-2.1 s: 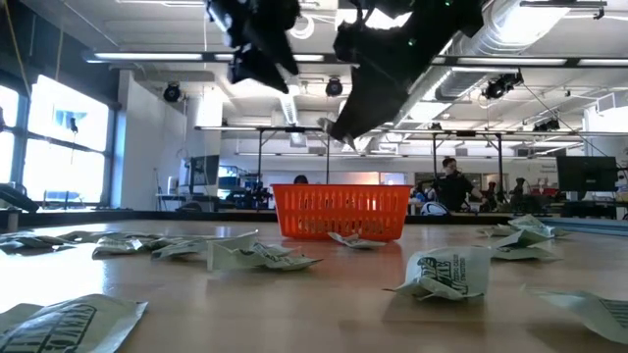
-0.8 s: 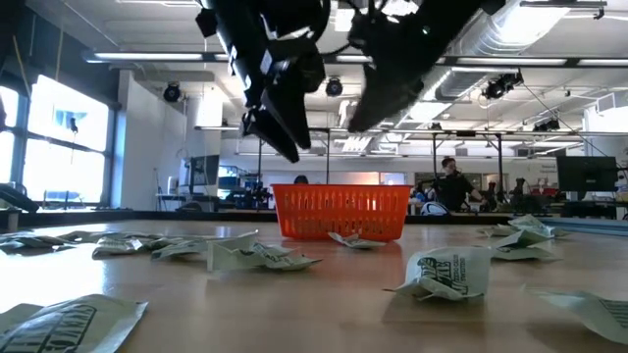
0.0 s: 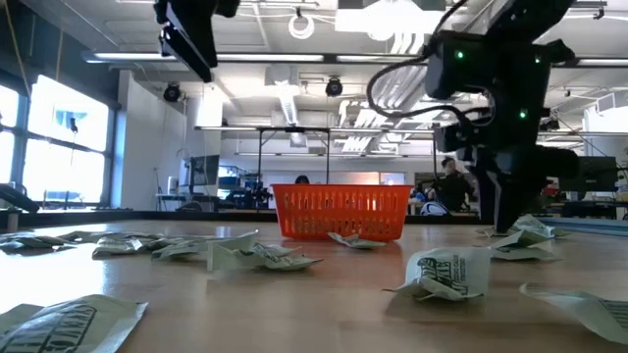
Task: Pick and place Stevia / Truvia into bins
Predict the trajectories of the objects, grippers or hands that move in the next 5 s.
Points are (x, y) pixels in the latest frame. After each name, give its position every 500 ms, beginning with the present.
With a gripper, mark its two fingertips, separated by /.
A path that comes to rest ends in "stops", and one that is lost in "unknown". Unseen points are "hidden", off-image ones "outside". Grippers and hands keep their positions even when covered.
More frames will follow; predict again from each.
white sweetener packet: (496, 231) (496, 231) (482, 218) (467, 204) hidden hidden hidden hidden hidden hidden hidden
white sweetener packet: (529, 225) (529, 225) (529, 225) (529, 225) (529, 225) (529, 225) (529, 225) (535, 228) (543, 230) (548, 231) (553, 231)
robot's left gripper: (208, 82)/(215, 66) (182, 72)/(190, 56) (179, 70)/(189, 56) (179, 71)/(188, 58) (181, 71)/(190, 58) stops
robot's right gripper: (499, 232)/(485, 222) (480, 237)/(472, 231) (494, 250)/(493, 247) (473, 230)/(474, 230) (346, 119)/(347, 119) (351, 149)/(361, 159) (494, 200)/(503, 196) (526, 230)/(541, 224) (534, 231)/(547, 227) (519, 231)/(519, 231) (535, 223)/(541, 222)

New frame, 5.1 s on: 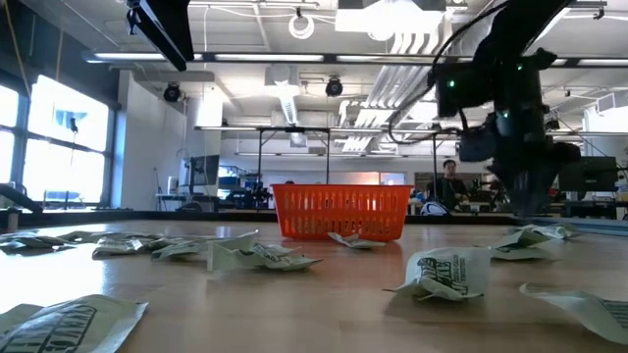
robot's left gripper: (185, 70)/(194, 60) (191, 69)/(200, 58) (194, 76)/(204, 67) (197, 79)/(207, 71) stops
robot's right gripper: (525, 216)/(535, 215) (549, 196)/(549, 192) (576, 211)/(575, 208) (574, 220)/(571, 215) (570, 223)/(569, 222) (569, 223)/(569, 222) (562, 224)/(562, 224) (553, 224)/(553, 224) (563, 206)/(565, 205) (560, 226)/(566, 220) (561, 224)/(563, 223)

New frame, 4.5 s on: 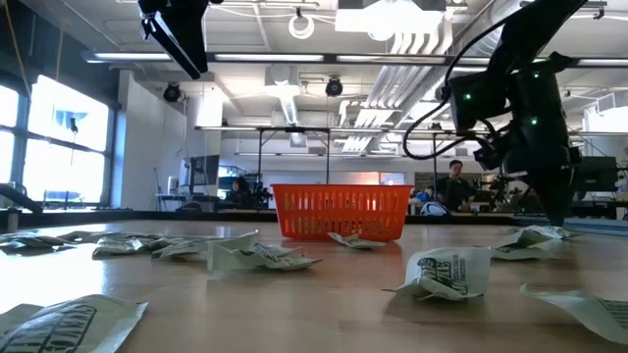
white sweetener packet: (551, 231) (551, 231) (551, 231) (550, 232) (547, 234) (534, 234) (528, 233) (523, 232) (503, 219) (459, 189) (416, 159)
white sweetener packet: (539, 232) (539, 232) (539, 232) (538, 232) (532, 232) (520, 232) stops
robot's right gripper: (560, 226)/(566, 220) (561, 224)/(563, 223) (563, 224)/(563, 224) (558, 223)/(560, 220) (555, 237)/(565, 231) (517, 229)/(530, 234) (510, 222)/(529, 223) (503, 218)/(525, 215) (508, 232)/(529, 232) (512, 239)/(521, 239) (423, 182)/(424, 182)

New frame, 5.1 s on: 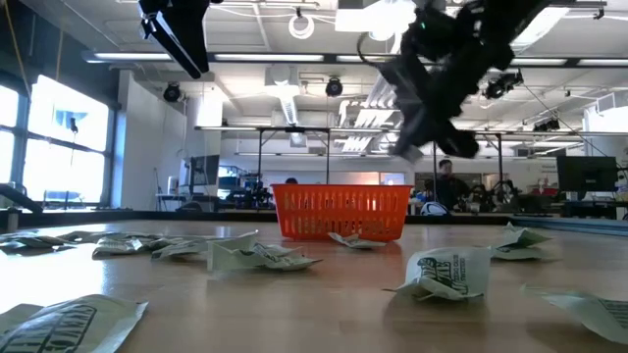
white sweetener packet: (407, 153) (337, 180) hidden hidden hidden hidden hidden hidden hidden hidden hidden
white sweetener packet: (516, 231) (516, 231) (516, 231) (516, 233) (523, 233) (456, 194) (358, 152) hidden hidden hidden hidden
white sweetener packet: (514, 236) (514, 236) (514, 236) (514, 236) (514, 236) (514, 236) (514, 236) (514, 236) (514, 236) (508, 235) (467, 204)
robot's right gripper: (392, 155)/(393, 157) (338, 171)/(346, 178) (454, 189)/(466, 184) (519, 234)/(521, 227) (528, 247)/(533, 246) (439, 202)/(440, 202) (339, 145)/(340, 147) (371, 155)/(382, 167) (513, 204)/(489, 201) (521, 238)/(489, 231) (516, 245)/(499, 244)

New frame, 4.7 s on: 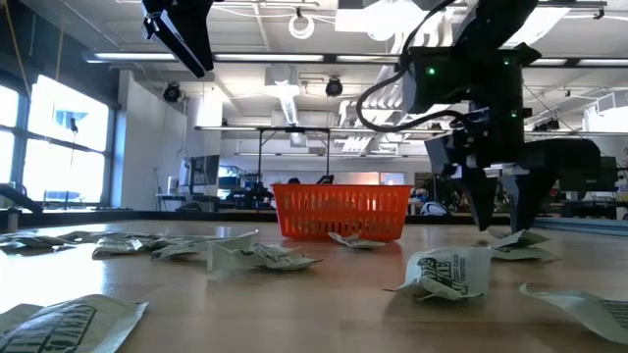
white sweetener packet: (504, 234) (443, 183) (381, 132) hidden hidden hidden hidden hidden hidden hidden hidden
white sweetener packet: (147, 238) (147, 238) (147, 238) (147, 238) (147, 238) (150, 238) (157, 238) (181, 229) (230, 185) (286, 155) (320, 151)
robot's left gripper: (203, 77)/(214, 69) (204, 77)/(214, 69) (205, 76)/(214, 69) (192, 87)/(199, 79) (195, 172)/(188, 174) (206, 208)/(196, 207) (190, 232)/(169, 235) (201, 241)/(196, 245) (240, 186)/(239, 188) (300, 120)/(300, 120) (328, 157)/(331, 152)
robot's right gripper: (517, 239)/(485, 233) (509, 243)/(506, 243) (395, 139)/(395, 140) (350, 144)/(353, 155) (386, 105)/(391, 115) (413, 105)/(419, 110) (410, 111)/(418, 115) (410, 112)/(418, 116) (417, 111)/(424, 114) (431, 109)/(436, 109) (450, 108)/(454, 109)

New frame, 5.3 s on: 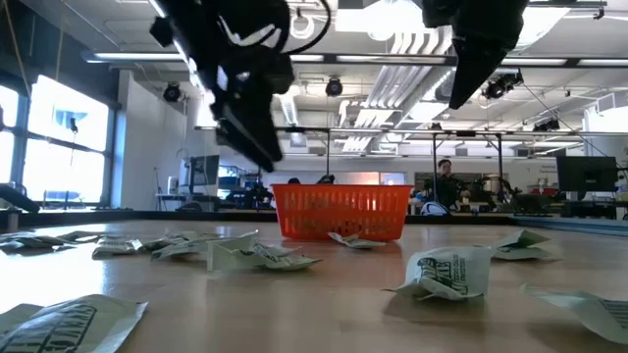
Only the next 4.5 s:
white sweetener packet: (191, 236) (191, 236) (190, 235) (259, 172) (312, 126) hidden hidden hidden hidden hidden
white sweetener packet: (521, 240) (521, 240) (521, 240) (521, 240) (521, 240) (521, 240) (521, 240) (515, 241) (487, 244) (489, 246)
white sweetener packet: (525, 253) (525, 253) (525, 253) (525, 253) (525, 253) (525, 253) (525, 253) (521, 253) (499, 250) (503, 237)
robot's left gripper: (272, 171)/(280, 157) (187, 206)/(211, 200) (183, 246)/(199, 249) (249, 197)/(253, 196) (328, 153)/(332, 148) (339, 127)/(346, 114) (273, 95)/(276, 85) (229, 93)/(232, 84) (222, 94)/(227, 85) (223, 96)/(228, 88)
robot's right gripper: (453, 108)/(454, 108) (427, 113)/(432, 111) (426, 117)/(432, 115) (453, 126)/(453, 125) (518, 162)/(509, 170) (605, 173)/(558, 183) (553, 234)/(505, 218) (534, 234)/(484, 219) (509, 253)/(468, 245) (486, 244)/(480, 244)

